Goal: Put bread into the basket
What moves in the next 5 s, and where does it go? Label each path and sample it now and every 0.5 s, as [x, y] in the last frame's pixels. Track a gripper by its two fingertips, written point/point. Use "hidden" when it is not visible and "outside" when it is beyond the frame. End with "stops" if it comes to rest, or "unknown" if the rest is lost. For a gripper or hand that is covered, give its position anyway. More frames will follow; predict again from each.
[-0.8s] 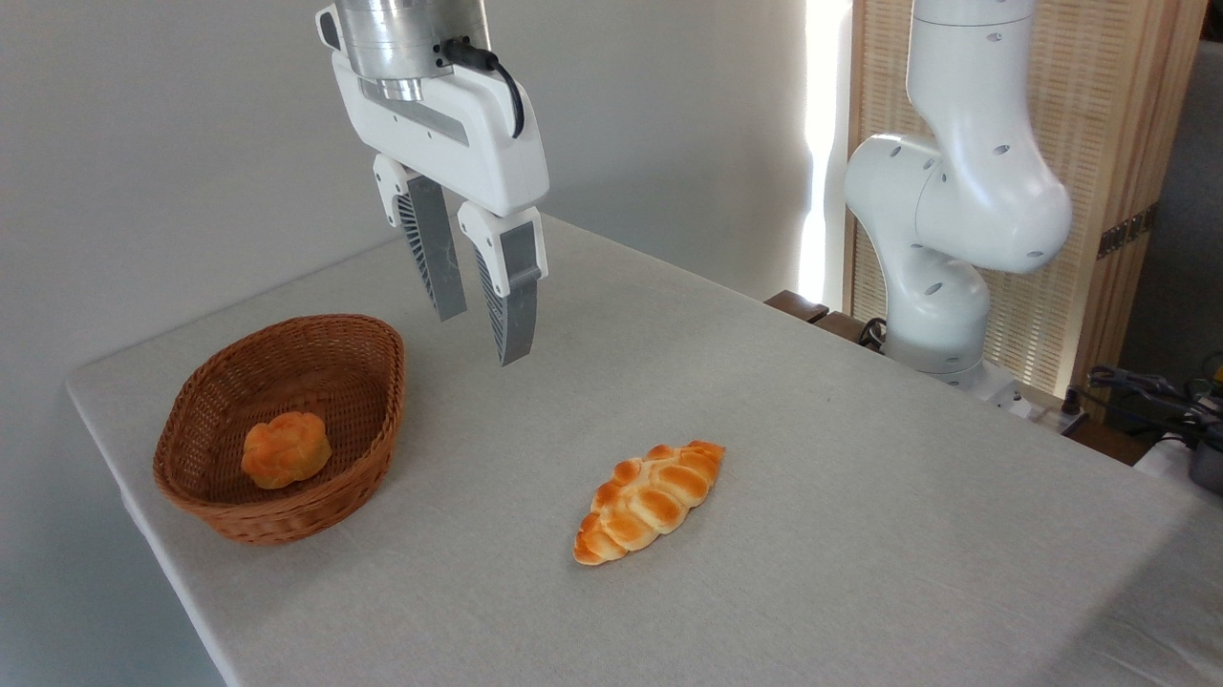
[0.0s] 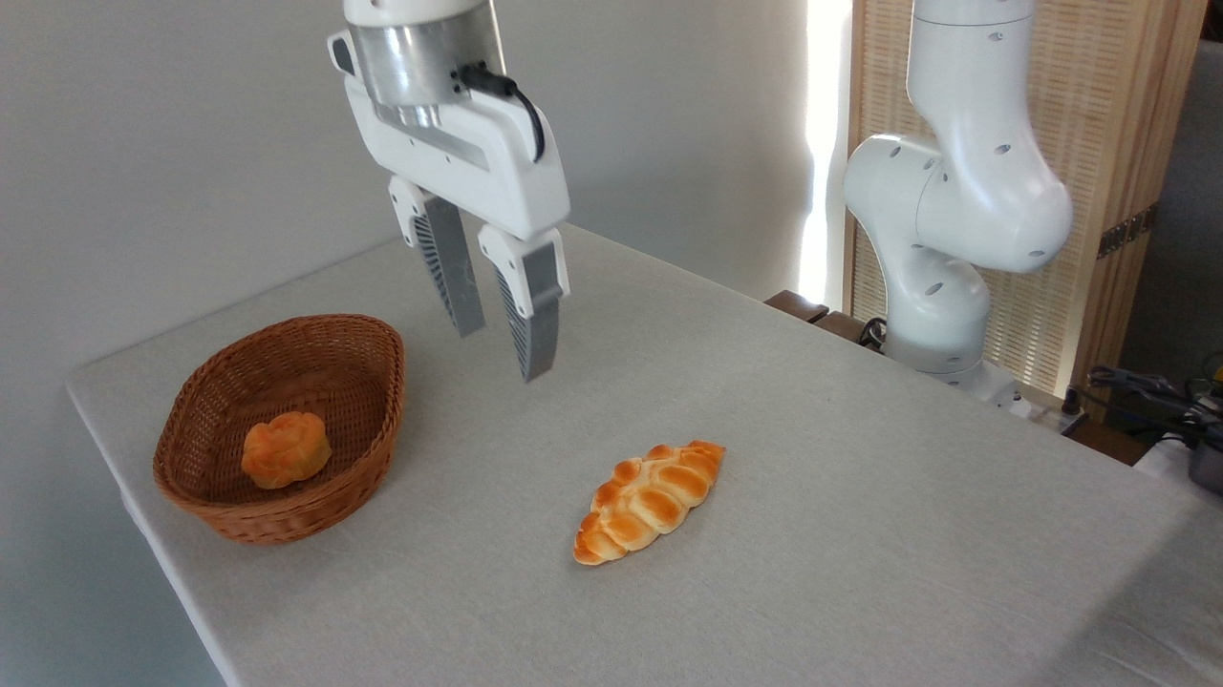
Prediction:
braided bread loaf: [648, 500] [648, 500] [648, 500] [648, 500] [648, 500] [574, 413] [390, 354] [274, 352] [273, 377] [286, 403] [289, 408]
robot gripper: [472, 334]/[537, 378] [583, 416]/[655, 458] [604, 444]/[676, 483] [619, 469]/[690, 508] [627, 475]/[684, 508] [564, 388]/[602, 409] [389, 334]/[418, 350] [275, 334]/[303, 351] [263, 342]/[301, 366] [259, 340]/[313, 376] [342, 314]/[387, 350]

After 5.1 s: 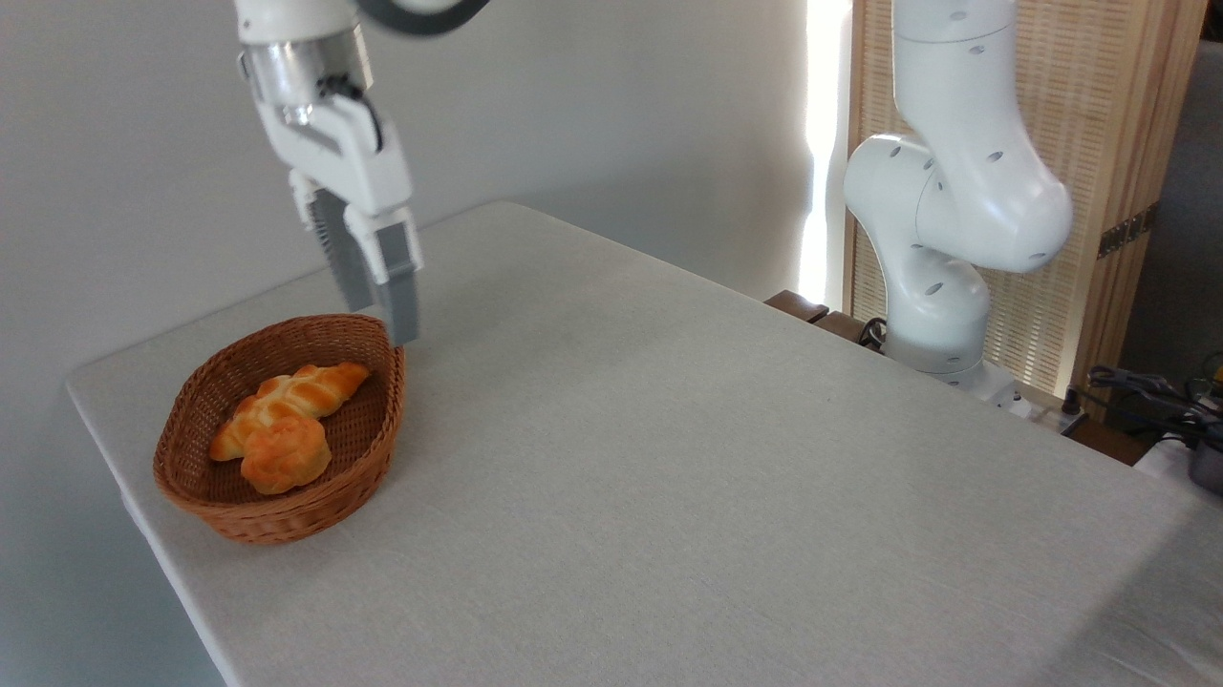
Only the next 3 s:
robot gripper: [363, 307]/[405, 343] [447, 328]/[510, 372] [464, 327]/[530, 374] [462, 321]/[527, 368] [455, 311]/[516, 357] stops

